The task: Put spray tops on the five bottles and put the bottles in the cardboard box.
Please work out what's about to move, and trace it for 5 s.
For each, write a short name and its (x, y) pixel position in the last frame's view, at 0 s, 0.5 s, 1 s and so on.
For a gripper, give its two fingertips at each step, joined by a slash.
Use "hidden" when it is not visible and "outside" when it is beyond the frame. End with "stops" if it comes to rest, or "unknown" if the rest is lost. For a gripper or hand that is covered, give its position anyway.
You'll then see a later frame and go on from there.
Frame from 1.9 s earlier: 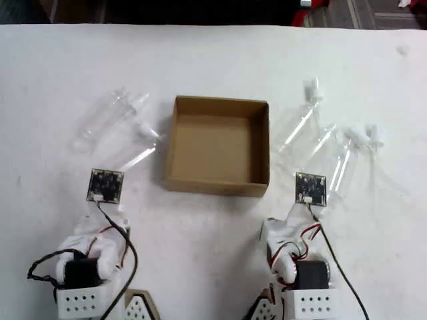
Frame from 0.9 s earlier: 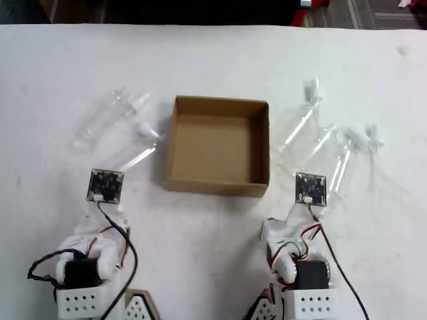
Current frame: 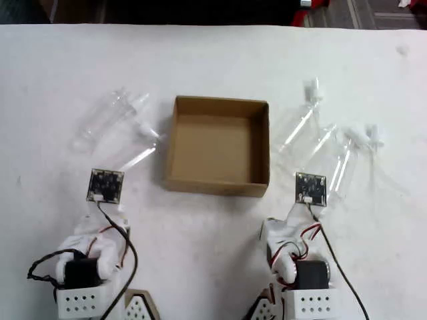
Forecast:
left gripper: (105, 205)/(109, 205) (105, 205)/(109, 205) (105, 205)/(109, 205) (105, 205)/(109, 205) (105, 205)/(109, 205) (105, 205)/(109, 205) (105, 205)/(109, 205) (105, 204)/(109, 205) (104, 203)/(109, 204) (104, 203)/(109, 203) (78, 166)/(83, 167)

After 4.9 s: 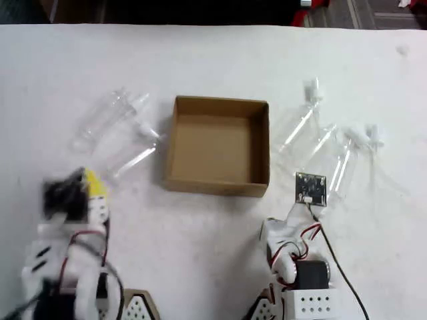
white spray top: (137, 105) (137, 105) (137, 105) (137, 105) (137, 105) (137, 105) (137, 105) (140, 108) (143, 111) stops
left gripper: (82, 167)/(87, 169) (62, 161)/(67, 161) (78, 151)/(85, 155) (101, 121)/(116, 132) (117, 91)/(143, 107) (104, 90)/(131, 105) (101, 95)/(128, 110) (104, 99)/(129, 113) (108, 101)/(131, 114) (113, 101)/(128, 114) (123, 79)/(139, 90)

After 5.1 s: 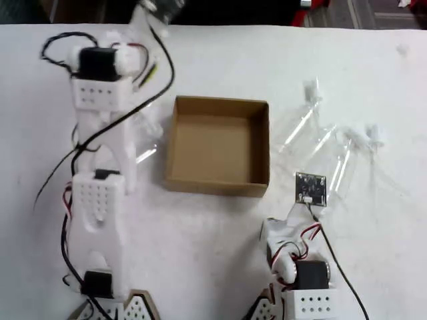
clear plastic bottle: hidden (129, 77) (119, 124) (128, 136) (160, 147) (170, 150) (179, 153) (187, 153) (190, 145) (187, 137) hidden
white spray top: (149, 129) (137, 135) hidden hidden hidden hidden hidden hidden hidden hidden hidden
left gripper: (125, 75)/(141, 85) (131, 11)/(153, 14) (129, 55)/(151, 64) (126, 68)/(148, 75) (160, 86)/(180, 93) (170, 95)/(190, 101) (181, 104)/(199, 110) (189, 112)/(206, 117) (183, 113)/(200, 117) (181, 102)/(195, 105) (197, 81)/(210, 84)
right gripper: (286, 221)/(290, 221) (286, 221)/(290, 221) (286, 221)/(290, 221) (277, 206)/(281, 206) (237, 189)/(242, 186) (212, 193)/(219, 188) (188, 197)/(197, 190) (171, 196)/(181, 187) (182, 177)/(190, 171) (213, 169)/(218, 165) (265, 148)/(269, 147)

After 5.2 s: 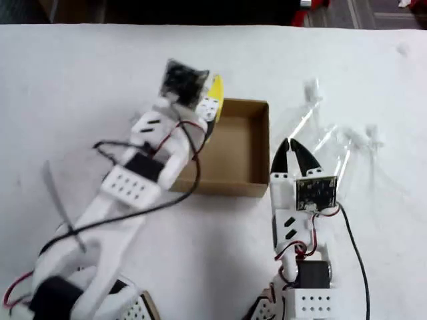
left gripper: (205, 71)/(219, 75) (203, 71)/(218, 74) (198, 70)/(212, 72) (197, 68)/(211, 71) (189, 66)/(206, 69) (179, 60)/(205, 64) (151, 36)/(180, 38) (138, 74)/(169, 81) (126, 112)/(158, 123) (116, 138)/(148, 151) (109, 144)/(139, 158)
right gripper: (287, 138)/(292, 138) (287, 134)/(292, 134) (285, 134)/(290, 134) (283, 134)/(288, 134) (277, 135)/(282, 135) (274, 135)/(279, 135) (274, 135)/(279, 135) (272, 135)/(277, 135) stops

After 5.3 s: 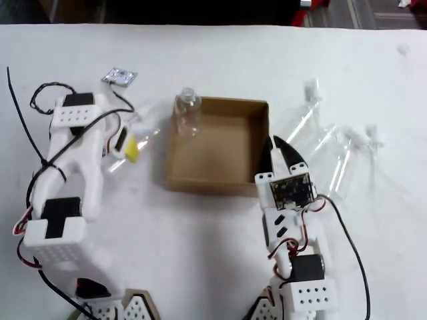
clear plastic bottle: (127, 153) (124, 154) (116, 167) (120, 159) (122, 152) (122, 152) (122, 152) (122, 152) (122, 152) (122, 152) (125, 148)
white spray top: (143, 111) (141, 107) (139, 102) (139, 102) hidden hidden (139, 102) (139, 102) (139, 102) (139, 102) hidden
white spray top: (139, 129) (137, 118) (135, 114) (135, 114) hidden hidden hidden hidden hidden hidden hidden
left gripper: (105, 148)/(134, 162) (111, 150)/(133, 162) (95, 169)/(109, 177) (105, 123)/(132, 132) (115, 123)/(148, 132) (117, 128)/(143, 136) (118, 135)/(139, 141) (120, 139)/(140, 147) (117, 131)/(144, 139) (117, 129)/(145, 137) (122, 122)/(148, 129)

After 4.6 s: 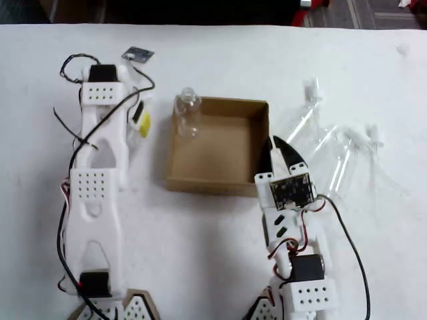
clear plastic bottle: (122, 152) (125, 148) (129, 143) (132, 139) (134, 152) (149, 156) (182, 147) (211, 134) (213, 125) hidden (213, 117)
left gripper: (117, 129)/(145, 137) (124, 120)/(148, 127) (131, 110)/(152, 116) (138, 100)/(155, 105) (131, 105)/(150, 110) (137, 110)/(157, 115) (166, 114)/(184, 119) (189, 115)/(206, 121) (208, 96)/(225, 105) (236, 78)/(251, 84) (226, 78)/(241, 83)
right gripper: (269, 136)/(274, 135) (269, 136)/(274, 135) (269, 136)/(274, 135) (269, 136)/(274, 135) (251, 143)/(256, 142) (231, 152)/(236, 149) (211, 162)/(215, 159) (209, 161)/(213, 158) (233, 157)/(238, 155) (291, 133)/(296, 134) (287, 136)/(291, 136)

